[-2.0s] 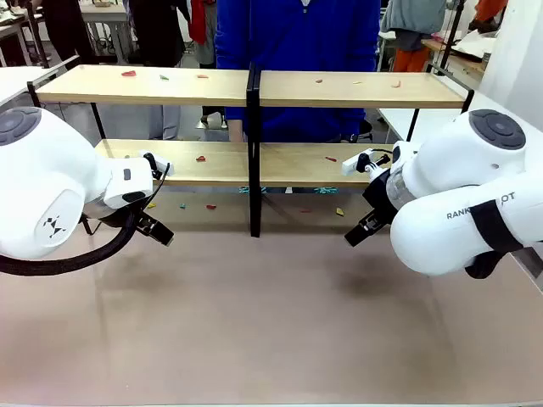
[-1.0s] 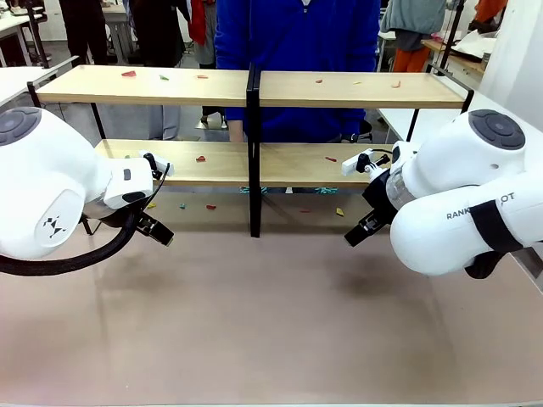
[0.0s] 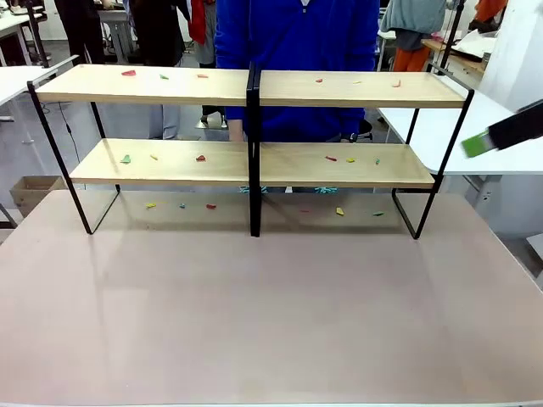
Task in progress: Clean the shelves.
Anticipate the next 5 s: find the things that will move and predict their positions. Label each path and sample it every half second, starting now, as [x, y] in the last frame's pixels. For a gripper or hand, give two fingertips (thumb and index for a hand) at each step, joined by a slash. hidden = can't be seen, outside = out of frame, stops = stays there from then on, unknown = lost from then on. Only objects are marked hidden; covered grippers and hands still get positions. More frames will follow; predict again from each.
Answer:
turquoise duster: [328, 180] [320, 144] [299, 54] [329, 9] hidden [329, 1] [350, 5] [358, 10] [354, 15] [350, 19] [348, 21]
left gripper: outside outside [18, 56]/[16, 59] [25, 85]/[24, 88] [23, 103]/[21, 105] [16, 87]/[14, 89] [26, 79]/[24, 81] [34, 78]/[33, 81] [40, 81]/[38, 83] [45, 83]/[43, 85] [48, 84]/[46, 86]
right gripper: [465, 148]/[467, 150] [480, 134]/[483, 136] [472, 135]/[474, 136] [470, 131]/[473, 132] [471, 127]/[474, 129] [468, 130]/[471, 132] [466, 130]/[468, 133] [470, 118]/[472, 120] [479, 97]/[481, 100] [487, 77]/[489, 80] [488, 71]/[490, 75]
hand on the right: [337, 161]/[340, 170] [327, 131]/[332, 142] [304, 61]/[312, 74] outside outside [336, 0]/[331, 3] [329, 9]/[329, 18] [322, 14]/[325, 27] [317, 15]/[321, 28] [312, 16]/[317, 30] [310, 17]/[315, 31]

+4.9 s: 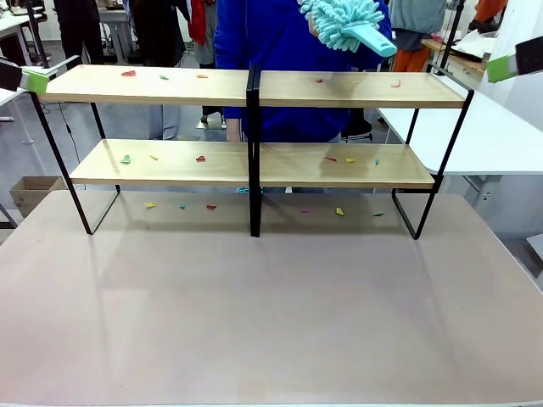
turquoise duster: [348, 21] [349, 19] [349, 22] [348, 24] [350, 24] [351, 23] [353, 24] [354, 21] [353, 21] [352, 19] [361, 29]
right gripper: [488, 71]/[490, 75] [488, 71]/[490, 75] [488, 71]/[490, 75] [487, 72]/[489, 75] [452, 4]/[476, 59] [437, 0]/[456, 64] [384, 0]/[389, 59] [369, 0]/[374, 61] [363, 10]/[367, 52] [363, 25]/[365, 37] [364, 28]/[367, 39]
hand on the right: [310, 17]/[315, 31] [311, 15]/[316, 30] [311, 17]/[316, 31] [311, 18]/[316, 32] [312, 18]/[317, 32] [314, 16]/[319, 31] [315, 18]/[320, 33] [316, 14]/[321, 30] [315, 13]/[320, 29] [314, 15]/[316, 28] [317, 40]/[306, 47]

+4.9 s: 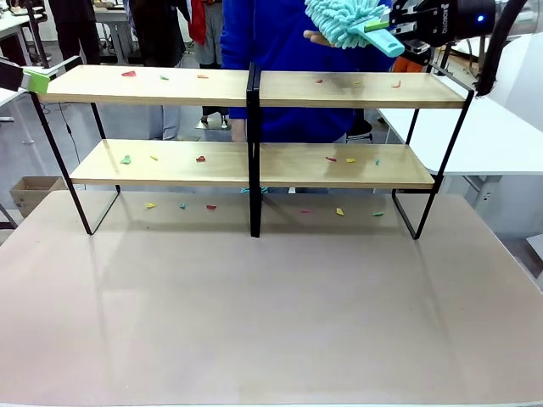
turquoise duster: [353, 20] [395, 61] [437, 102] [441, 160] [420, 228] [397, 287] [369, 309] [294, 283] [290, 269] [330, 260] [369, 251]
turquoise duster: [251, 176] hidden hidden hidden hidden hidden [277, 154] [260, 124] [271, 161] [291, 169] [311, 176]
right gripper: [364, 28]/[367, 39] outside outside outside outside [448, 304]/[452, 306] [388, 322]/[392, 324] [311, 291]/[313, 293] [311, 274]/[315, 276] [358, 266]/[362, 269] [406, 259]/[409, 262]
hand on the left: [246, 151]/[241, 159] [241, 165]/[235, 172] [236, 179]/[230, 186] [244, 176]/[237, 183] [259, 161]/[252, 169] [269, 142]/[262, 150] [257, 103]/[249, 112] [243, 81]/[235, 88] [271, 120]/[264, 125] [294, 130]/[286, 136] [316, 141]/[309, 147]
hand on the right: [316, 27]/[304, 34] [323, 92]/[317, 100] [330, 157]/[331, 165] [327, 174]/[330, 183] [319, 159]/[321, 168] [318, 149]/[320, 158] [347, 159]/[350, 167] [338, 155]/[340, 164] [339, 150]/[341, 159] [344, 151]/[347, 159] [350, 151]/[353, 159]

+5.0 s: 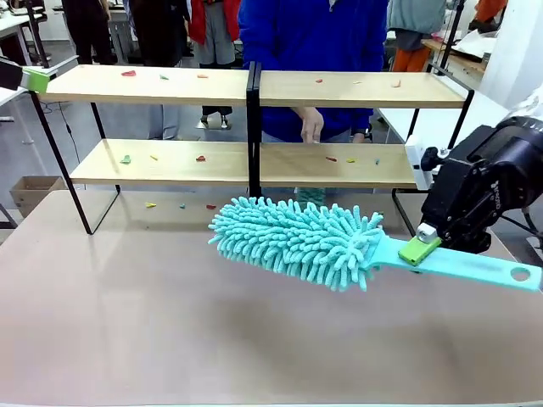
turquoise duster: [369, 251] [296, 302] [261, 308] [239, 273] [227, 249] [224, 236] [222, 224] [209, 221] [187, 218] [165, 221] [160, 245]
turquoise duster: [311, 176] hidden hidden [392, 189] hidden hidden hidden hidden hidden hidden hidden
yellow paper scrap: [150, 205] [150, 205] [150, 205] [150, 205] [150, 205] [150, 205] [150, 205] [150, 205] [150, 205] [131, 211] [99, 247]
blue paper scrap: [182, 206] [182, 206] [182, 206] [182, 206] [182, 206] [182, 206] [182, 206] [182, 206] [168, 206] [135, 216] [105, 255]
green paper scrap: [378, 214] hidden hidden hidden hidden hidden [412, 210] stops
right gripper: [406, 259]/[409, 262] [320, 314]/[324, 314] [278, 323]/[282, 322] [254, 294]/[259, 292] [237, 272]/[242, 270] [229, 257]/[235, 256] [221, 243]/[227, 242] [206, 239]/[213, 238] [189, 236]/[195, 234] [176, 240]/[182, 237] [187, 255]/[189, 252]
hand on the left: [316, 141]/[309, 147] [340, 140]/[332, 147] outside outside outside outside outside outside outside outside outside
hand on the right: [350, 151]/[353, 159] [355, 152]/[357, 161] outside outside outside outside outside outside [343, 185]/[345, 193] [342, 185]/[345, 193] [341, 183]/[340, 192]

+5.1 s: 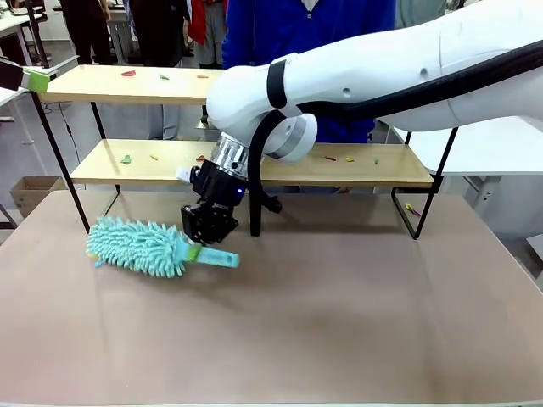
turquoise duster: [160, 250] [170, 259] [199, 254] [276, 261] [352, 267] [364, 238] [470, 80] hidden hidden hidden [533, 7]
turquoise duster: hidden hidden [280, 109] [277, 115] [274, 120] [334, 126] [369, 130] [381, 131] [393, 126] [323, 160] hidden
yellow paper scrap: [92, 256] [84, 319] [89, 316] stops
blue paper scrap: [99, 264] [69, 322] stops
red paper scrap: hidden [104, 306] [119, 315] stops
red paper scrap: [331, 159] [331, 159] [331, 159] [331, 159] [331, 159] hidden hidden hidden [450, 219] stops
yellow paper scrap: [350, 160] [350, 160] [350, 160] [350, 160] [350, 160] hidden hidden hidden [442, 216] stops
blue paper scrap: [377, 161] [377, 161] [377, 161] [377, 161] [377, 161] [377, 161] hidden hidden hidden [432, 206] [432, 206]
right gripper: [190, 259]/[192, 255] [221, 258]/[223, 254] [249, 261]/[251, 258] [351, 286]/[354, 283] [452, 311]/[457, 309] [480, 296]/[485, 295] outside outside outside outside outside
hand on the left: outside outside [260, 74]/[251, 81] [277, 75]/[268, 82] [295, 76]/[285, 83] [335, 79]/[326, 86] [355, 80]/[349, 93] [364, 83]/[361, 103] [365, 81]/[361, 95] [299, 127]/[293, 136] [253, 154]/[247, 161]
hand on the right: [341, 183]/[339, 192] outside outside outside outside outside outside outside outside [361, 181]/[361, 189] [352, 182]/[351, 190]

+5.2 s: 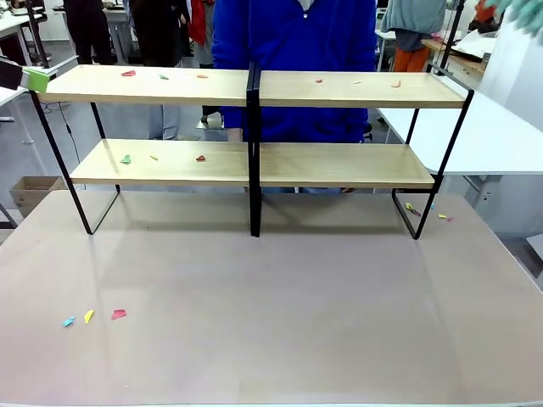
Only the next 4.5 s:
turquoise duster: [533, 7] [501, 93] [488, 107] [441, 31] [407, 24] [415, 41] [423, 59] [439, 60] [461, 50] [482, 39]
turquoise duster: hidden hidden hidden [251, 172] [222, 75] [218, 59] [215, 43] [188, 37] [147, 39] [107, 40]
red paper scrap: [319, 81] [319, 81] [319, 81] [319, 81] [319, 81] hidden hidden hidden hidden [435, 222]
thin yellow paper scrap: [357, 82] [357, 82] hidden [357, 82] [357, 82] hidden hidden hidden hidden [434, 231]
orange paper scrap: [396, 85] hidden hidden [396, 85] [396, 85] hidden hidden hidden hidden [406, 216]
right gripper: outside outside outside [498, 42]/[495, 38] [449, 31]/[445, 29] [448, 50]/[446, 46] [448, 68]/[446, 64] [462, 71]/[460, 66] [485, 62]/[483, 58] [508, 54]/[505, 50]
hand on the left: [240, 159]/[235, 168] [238, 181]/[232, 190] [236, 158]/[231, 166] [240, 137]/[233, 142] [209, 42]/[203, 50] [206, 30]/[199, 39] [202, 18]/[194, 29] [187, 14]/[179, 23] [163, 16]/[155, 20] [140, 17]/[132, 17]
hand on the right: [346, 182]/[344, 191] [343, 182]/[344, 191] [339, 181]/[341, 189] [339, 161]/[341, 170] outside outside outside outside outside outside

